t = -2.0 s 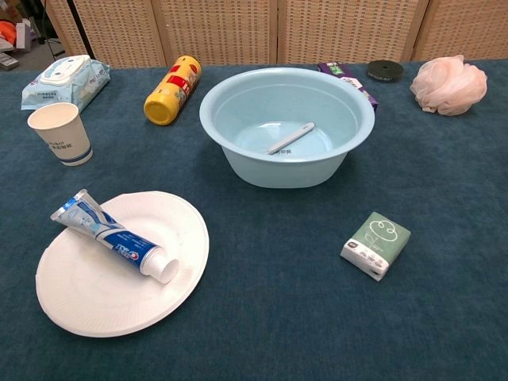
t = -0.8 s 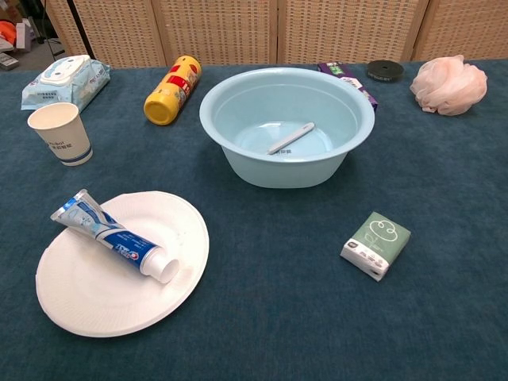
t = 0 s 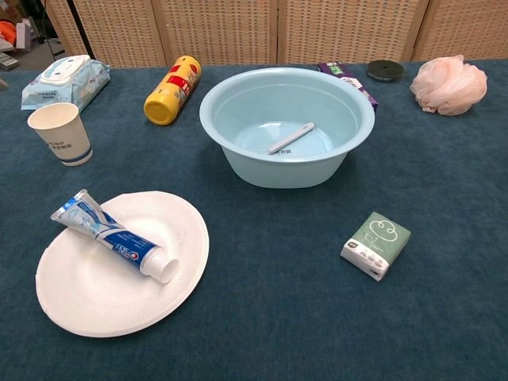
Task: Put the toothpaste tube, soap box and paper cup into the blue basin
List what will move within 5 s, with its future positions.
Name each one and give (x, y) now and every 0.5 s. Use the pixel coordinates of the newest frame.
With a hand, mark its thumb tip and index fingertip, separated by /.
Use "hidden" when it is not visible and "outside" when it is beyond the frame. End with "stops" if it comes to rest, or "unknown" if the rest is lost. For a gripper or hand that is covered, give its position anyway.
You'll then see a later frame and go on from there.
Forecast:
blue and white toothpaste tube: (118, 238) (118, 238) (118, 238) (118, 238) (120, 236) (118, 213) (116, 142) (141, 70) (211, 33) (276, 57) (308, 129)
white paper plate: (122, 264) (122, 264) (122, 264) (122, 264) (119, 268) (89, 295) stops
left robot hand: (0, 163)/(7, 87) (27, 205)/(80, 142) (74, 240)/(134, 191) (105, 259)/(152, 220) (120, 252)/(142, 230) (127, 229)/(146, 207) (120, 163)/(139, 145) (145, 92)/(165, 71) (213, 49)/(230, 27) (273, 68)/(289, 37) (280, 84)/(313, 30)

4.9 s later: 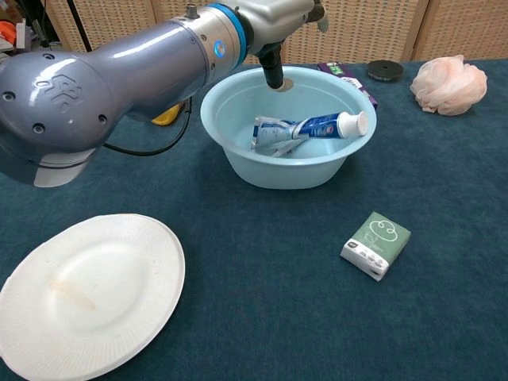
left robot hand: (291, 83)/(324, 31) (209, 87)/(243, 22) (46, 141)/(92, 73) outside outside outside (0, 210)/(3, 141) (0, 209)/(2, 139) (0, 206)/(2, 137) outside outside

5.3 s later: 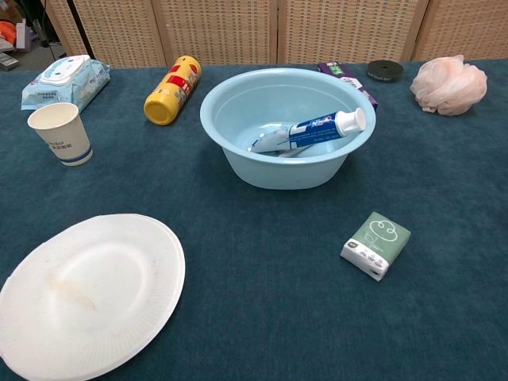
long pink soap box: hidden (505, 104) (465, 78) (389, 77) (344, 92) (316, 101) (303, 107) stops
left robot hand: outside outside outside outside outside outside outside (0, 216)/(6, 146) (0, 218)/(14, 148) (0, 206)/(21, 135) (5, 166)/(37, 97)
right robot hand: outside (506, 117)/(506, 90) (465, 92)/(460, 65) (387, 92)/(379, 66) (345, 106)/(332, 78) (349, 105)/(330, 70) (409, 99)/(381, 46) (479, 93)/(443, 21) outside outside outside

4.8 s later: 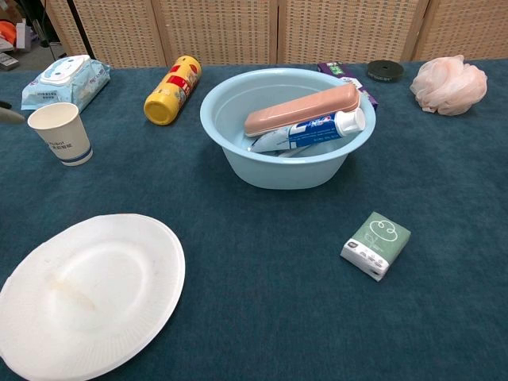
white paper cup: (63, 134) (63, 134) (63, 134) (63, 134) (63, 134) (55, 141) (58, 111) (101, 71) (189, 53) (233, 68) (254, 101)
left robot hand: (0, 194)/(24, 121) (13, 125)/(57, 60) (33, 133)/(75, 87) (27, 146)/(63, 103) (43, 144)/(76, 98) (40, 148)/(63, 112) (43, 118)/(66, 83) (84, 80)/(107, 38) (172, 64)/(196, 16) (219, 80)/(241, 34) (251, 104)/(275, 57)

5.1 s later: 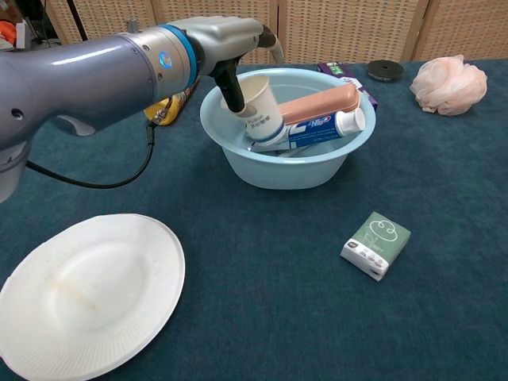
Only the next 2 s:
white paper cup: (255, 110) (248, 117) stops
left robot hand: (256, 110)/(280, 63) (226, 92)/(249, 33) (98, 116)/(130, 45) outside outside

